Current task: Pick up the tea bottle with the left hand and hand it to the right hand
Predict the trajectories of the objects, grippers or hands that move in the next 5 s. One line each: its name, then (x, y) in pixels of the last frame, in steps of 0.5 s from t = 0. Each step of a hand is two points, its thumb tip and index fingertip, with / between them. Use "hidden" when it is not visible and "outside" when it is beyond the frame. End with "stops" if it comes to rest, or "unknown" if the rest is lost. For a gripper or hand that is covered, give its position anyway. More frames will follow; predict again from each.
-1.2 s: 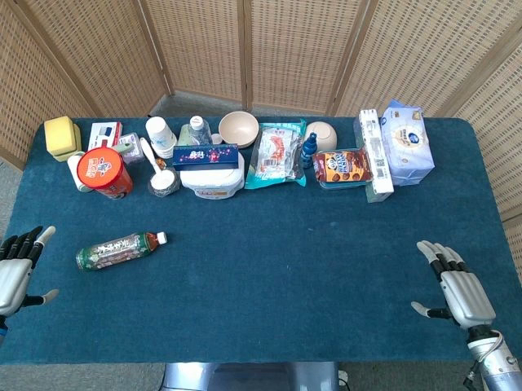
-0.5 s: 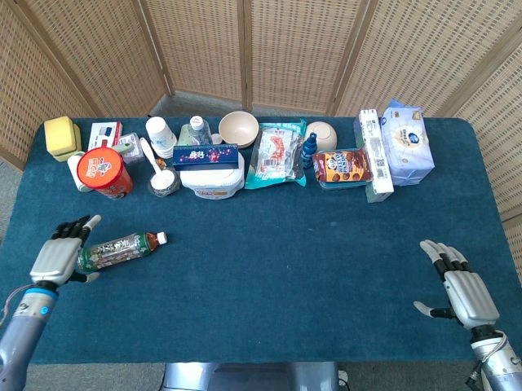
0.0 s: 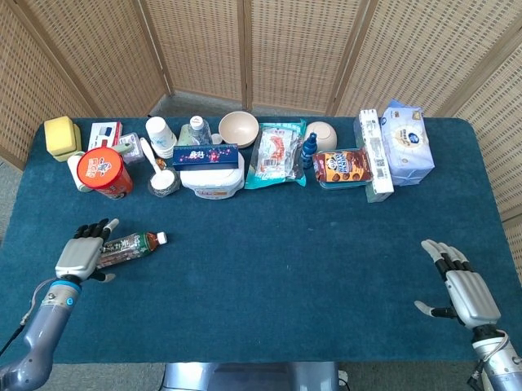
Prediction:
tea bottle with green label: (121, 251) (123, 255) (129, 252) (148, 237) (186, 231) (228, 234) (265, 239) (284, 241) (294, 242) stops
left robot hand: (114, 276)/(117, 220) (120, 275)/(120, 239) (129, 271)/(125, 236) (154, 255)/(145, 216) (192, 249)/(183, 209) (232, 254)/(228, 212) (266, 261)/(266, 218) (284, 263)/(285, 219) (296, 264)/(296, 220) stops
right robot hand: (415, 302)/(423, 242) (417, 302)/(425, 242) (418, 303)/(426, 243) (413, 303)/(421, 242) (399, 292)/(409, 231) (372, 276)/(377, 212) (345, 271)/(345, 205) (327, 271)/(325, 203) (312, 271)/(312, 200) (301, 269)/(302, 201) (296, 263)/(297, 208)

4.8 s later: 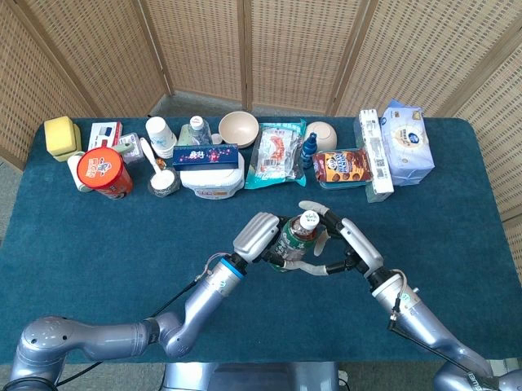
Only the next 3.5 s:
tea bottle with green label: (294, 241) (294, 242) (295, 243) (297, 244) (300, 243) (306, 241) (316, 239) (324, 237)
left robot hand: (300, 265)/(294, 219) (301, 266)/(294, 220) (305, 267)/(296, 219) (307, 268)/(305, 213) (300, 267)/(307, 204) (286, 265)/(297, 198) (247, 254)/(256, 188) (211, 242)/(216, 176)
right robot hand: (298, 264)/(299, 204) (295, 261)/(295, 214) (296, 254)/(297, 215) (302, 255)/(300, 217) (306, 254)/(304, 217) (313, 251)/(312, 214) (323, 248)/(323, 211) (330, 245)/(330, 209)

